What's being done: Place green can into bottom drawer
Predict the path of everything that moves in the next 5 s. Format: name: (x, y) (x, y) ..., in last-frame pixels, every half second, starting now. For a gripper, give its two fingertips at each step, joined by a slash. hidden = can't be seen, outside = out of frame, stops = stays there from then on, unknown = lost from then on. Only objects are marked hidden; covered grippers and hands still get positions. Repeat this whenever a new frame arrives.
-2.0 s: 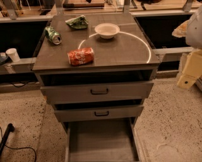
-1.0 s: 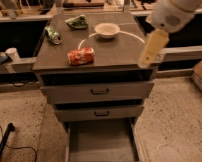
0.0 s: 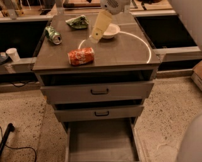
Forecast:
robot gripper with yellow fingers: (93, 41)/(112, 8) (76, 39)/(101, 10) (60, 34)/(90, 13) (58, 35)/(89, 15) (54, 34)/(84, 16) (49, 36)/(76, 19) (46, 37)/(73, 22) (47, 39)/(70, 26) (48, 40)/(68, 29) (49, 41)/(65, 31) (51, 40)/(61, 31)

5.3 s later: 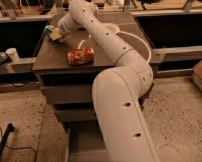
green soda can: (54, 34) (54, 31) (53, 25) (50, 24) (46, 23) (52, 30) (62, 40) (61, 44) (59, 47) (65, 66) (70, 86)
robot gripper with yellow fingers: (52, 39)/(59, 30) (53, 37)/(59, 27) (54, 33)/(57, 20) (51, 33)/(56, 19) (49, 33)/(54, 18) (57, 38)/(58, 21) (69, 48)/(66, 29) (69, 52)/(64, 32) (68, 55)/(62, 35) (74, 74)/(67, 55) (81, 92)/(71, 75)

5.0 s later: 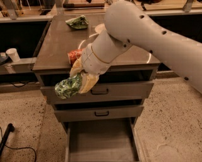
green soda can: (70, 86) (73, 95) (79, 121) (81, 126) (83, 133) (85, 141) (84, 146) (84, 145) (87, 146) (91, 145) (94, 144)
robot gripper with yellow fingers: (81, 92)/(71, 75) (82, 101)/(74, 84) (86, 128)/(81, 111) (87, 133)/(83, 117) (88, 140)/(86, 124) (90, 148)/(88, 133) (89, 153)/(87, 138) (89, 152)/(87, 137) (92, 153)/(90, 138) (95, 152)/(94, 139) (97, 151)/(96, 138)

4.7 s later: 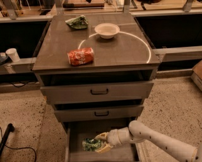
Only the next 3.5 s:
robot gripper with yellow fingers: (96, 151)/(95, 139) (98, 151)/(97, 138) (98, 151)/(99, 139) (97, 152)/(98, 141) (95, 153)/(97, 142) (95, 153)/(97, 142) (95, 153)/(97, 141) (95, 153)/(97, 140)

